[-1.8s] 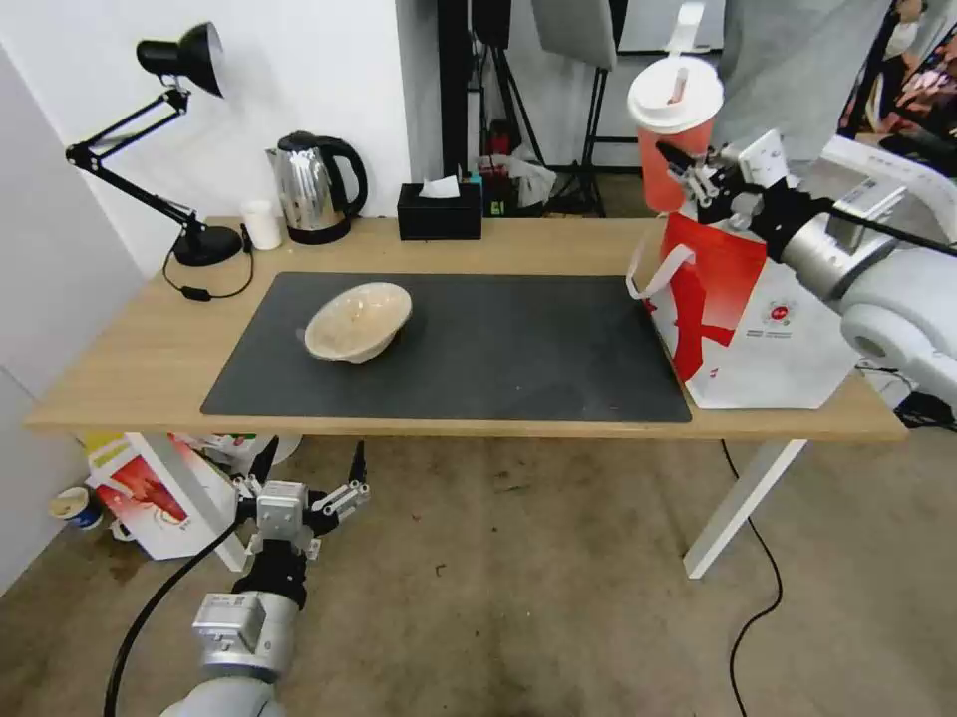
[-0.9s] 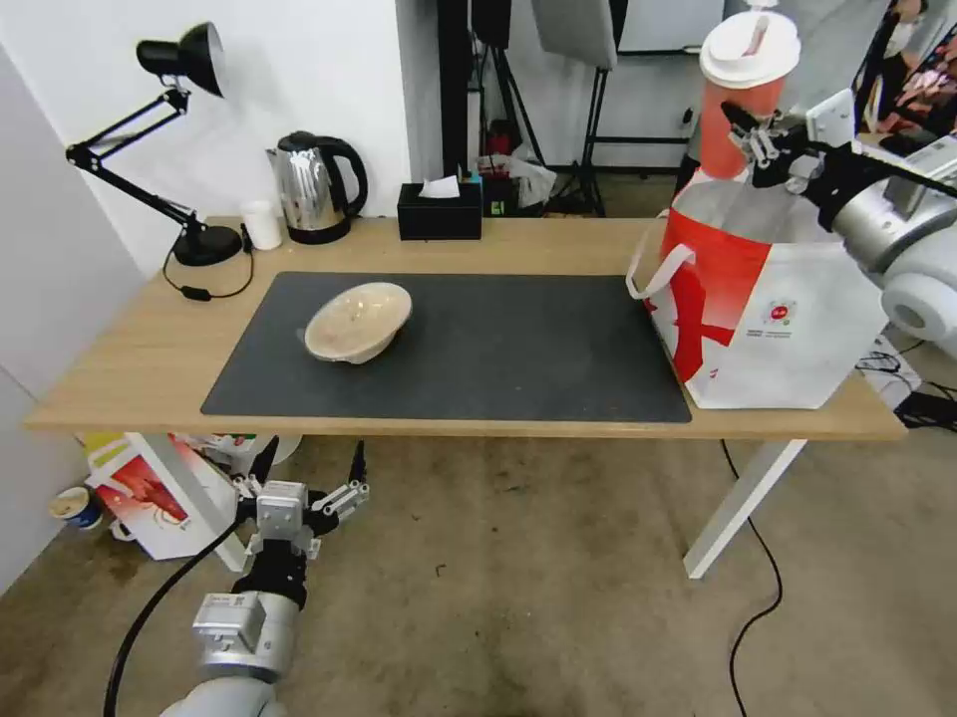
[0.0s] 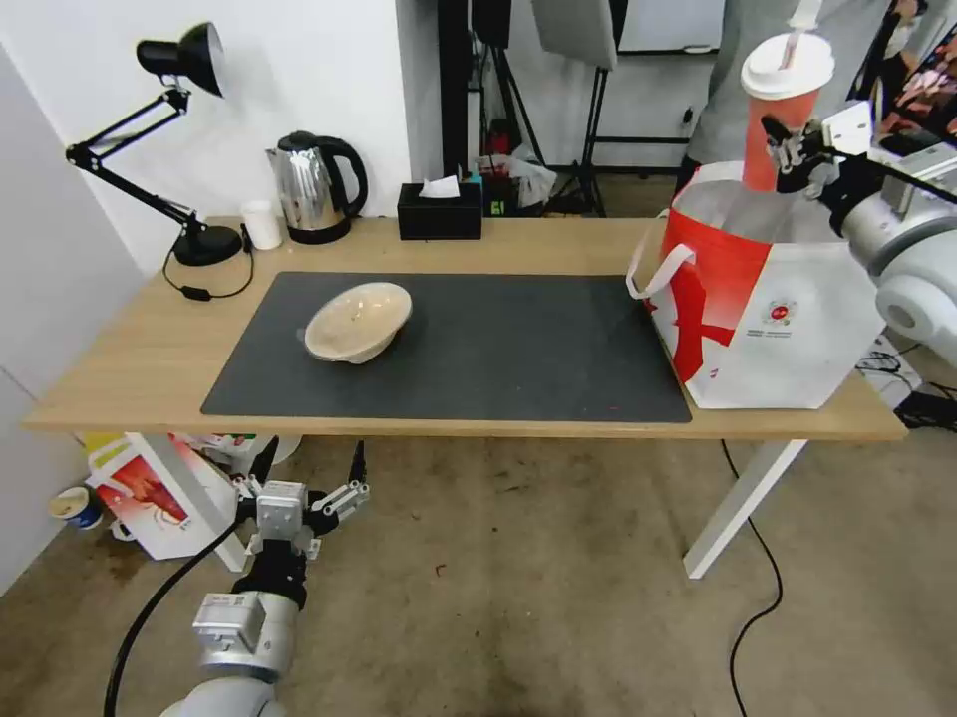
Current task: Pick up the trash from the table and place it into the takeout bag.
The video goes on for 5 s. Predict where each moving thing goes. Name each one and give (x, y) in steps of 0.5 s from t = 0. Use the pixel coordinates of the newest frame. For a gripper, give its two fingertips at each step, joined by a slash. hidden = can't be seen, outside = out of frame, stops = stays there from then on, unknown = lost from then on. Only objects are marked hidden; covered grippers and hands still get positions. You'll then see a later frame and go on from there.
red drink cup with white lid: (781, 112) (788, 126) (795, 139) (780, 171) (743, 208) (736, 241) (749, 266) stops
robot's right gripper: (771, 120)/(766, 122) (776, 141)/(771, 143) (790, 142)/(785, 143) (806, 138)/(766, 153) (822, 142)/(733, 175) (828, 136)/(736, 171) (827, 133)/(733, 167) (810, 93)/(699, 115) (851, 134)/(724, 150) (867, 241)/(740, 239) (763, 329)/(650, 325)

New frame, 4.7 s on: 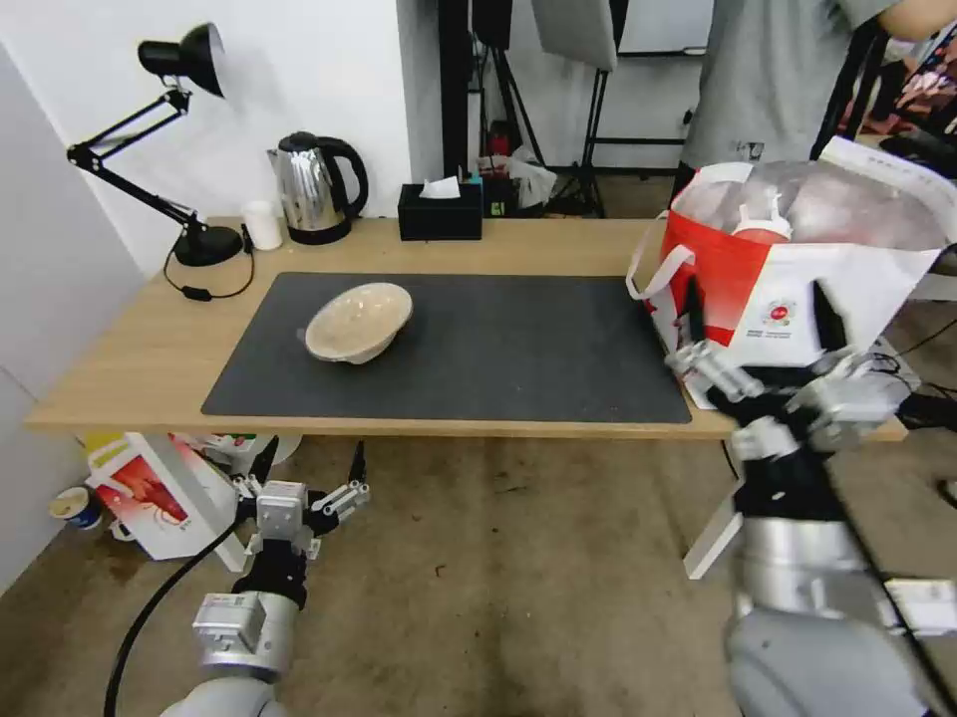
robot's left gripper: (280, 441)/(360, 445) (280, 441)/(360, 445) (280, 441)/(360, 445) (280, 441)/(360, 445) (280, 441)/(360, 445) (280, 441)/(360, 445) (280, 441)/(360, 445) (280, 441)/(360, 445) (261, 431)/(344, 433) (168, 401)/(266, 398) (71, 381)/(194, 375)
robot's right gripper: (809, 285)/(690, 281) (730, 364)/(622, 362) (691, 414)/(587, 416) (701, 443)/(600, 446) (716, 448)/(615, 449) stops

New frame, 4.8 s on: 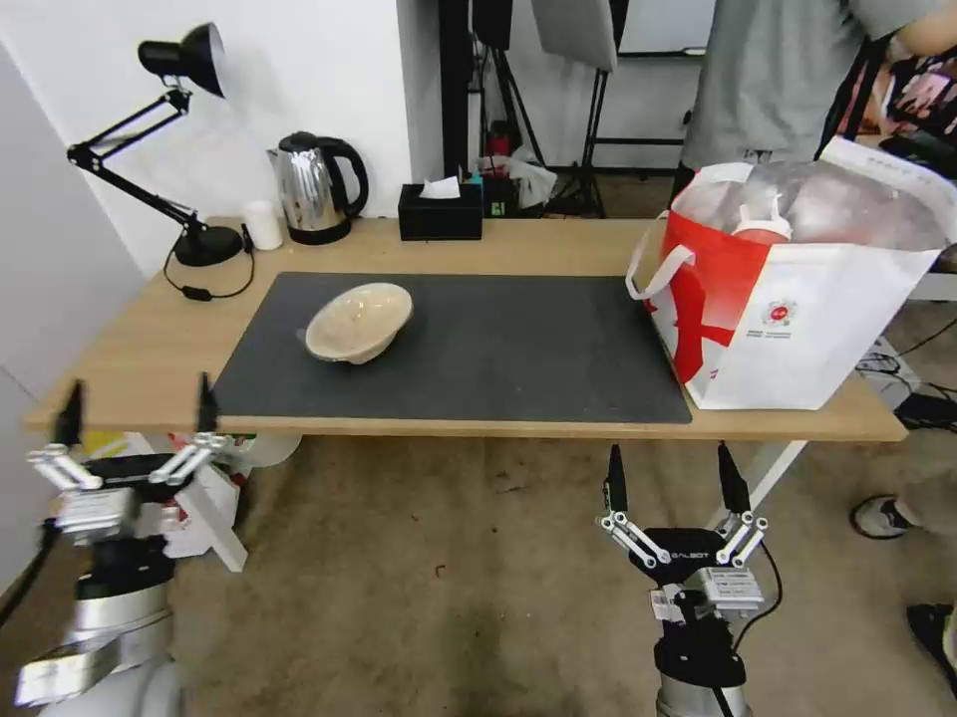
robot's left gripper: (97, 384)/(213, 379) (38, 341)/(181, 349) (72, 332)/(208, 347) (95, 308)/(228, 333) (123, 288)/(247, 323) (149, 272)/(254, 305) (169, 264)/(271, 310) (193, 271)/(288, 312) (214, 272)/(309, 311) (168, 242)/(264, 310) (156, 204)/(244, 283)

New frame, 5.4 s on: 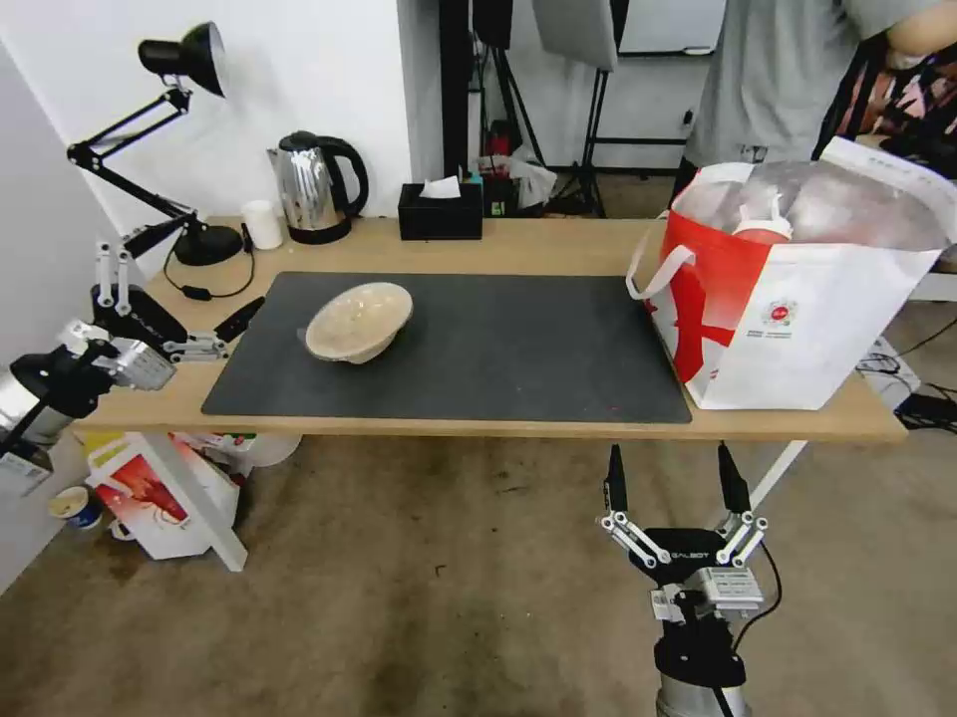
robot's left gripper: (186, 219)/(258, 298) (197, 226)/(268, 305) (200, 228)/(277, 305) (224, 248)/(278, 324) (237, 258)/(283, 334) (244, 250)/(287, 329) (243, 237)/(299, 319) (248, 219)/(327, 249) (269, 266)/(330, 270) (235, 302)/(297, 292) (245, 336)/(303, 318)

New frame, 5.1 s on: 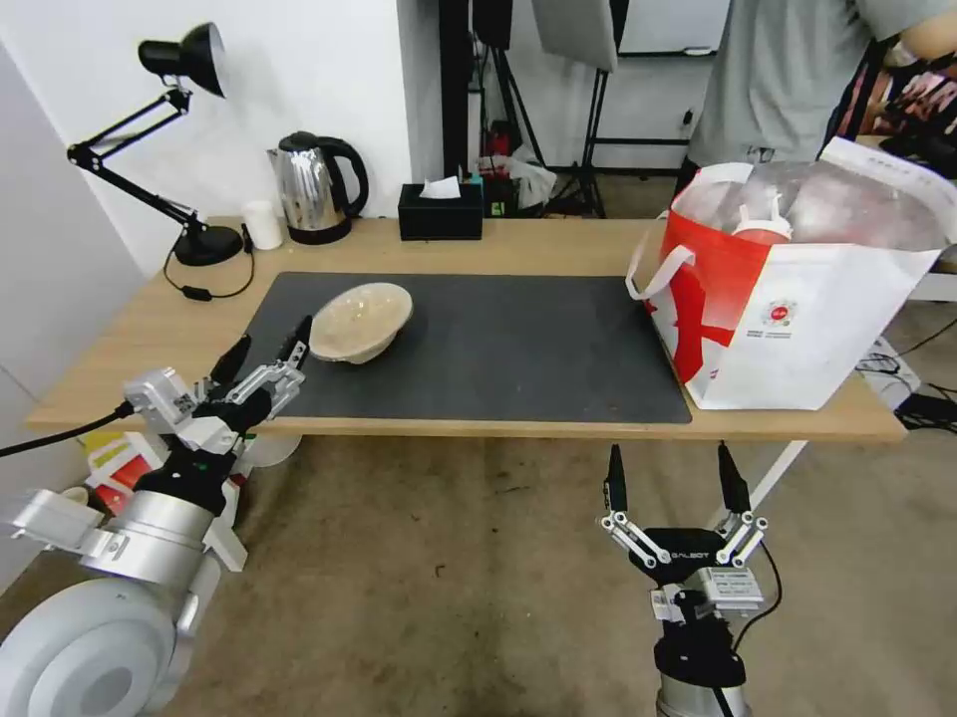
robot's left gripper: (248, 338)/(306, 320) (272, 330)/(326, 310) (281, 323)/(335, 305) (287, 329)/(340, 311) (296, 335)/(347, 315) (301, 338)/(350, 317) (300, 340)/(349, 317) (291, 344)/(340, 319) (294, 354)/(342, 327) (292, 352)/(338, 325) (278, 353)/(324, 325)

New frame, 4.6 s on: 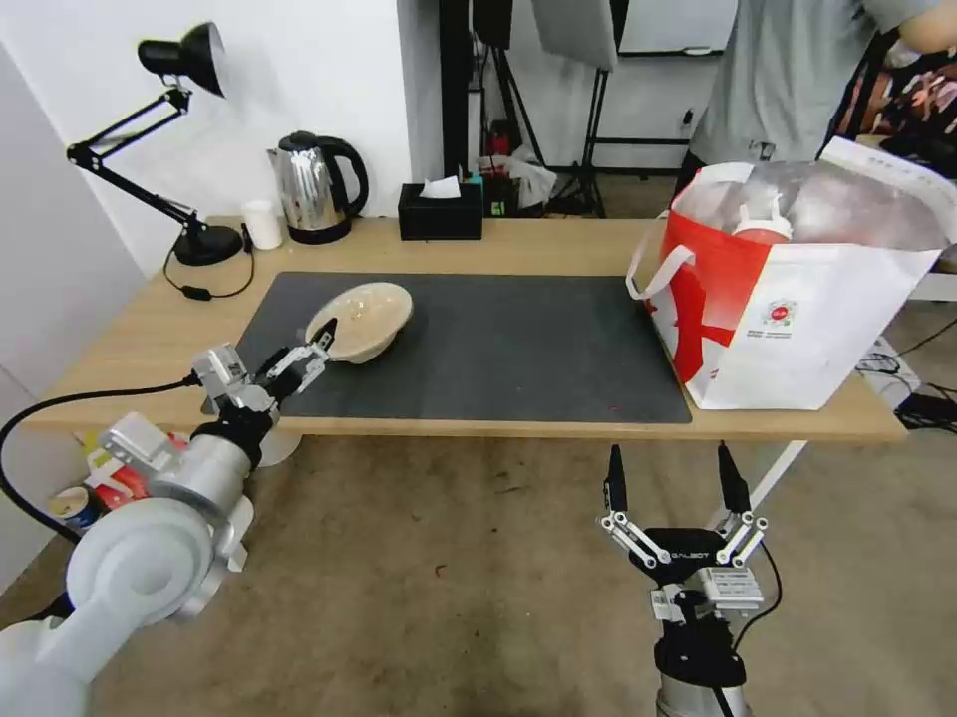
robot's left gripper: (290, 351)/(336, 323) (271, 355)/(316, 326) (281, 365)/(326, 338) (292, 356)/(336, 329) (299, 353)/(344, 327) (273, 346)/(320, 319) (286, 363)/(331, 335) (294, 361)/(338, 333) (308, 358)/(351, 332) (319, 363)/(362, 338) (318, 362)/(361, 338)

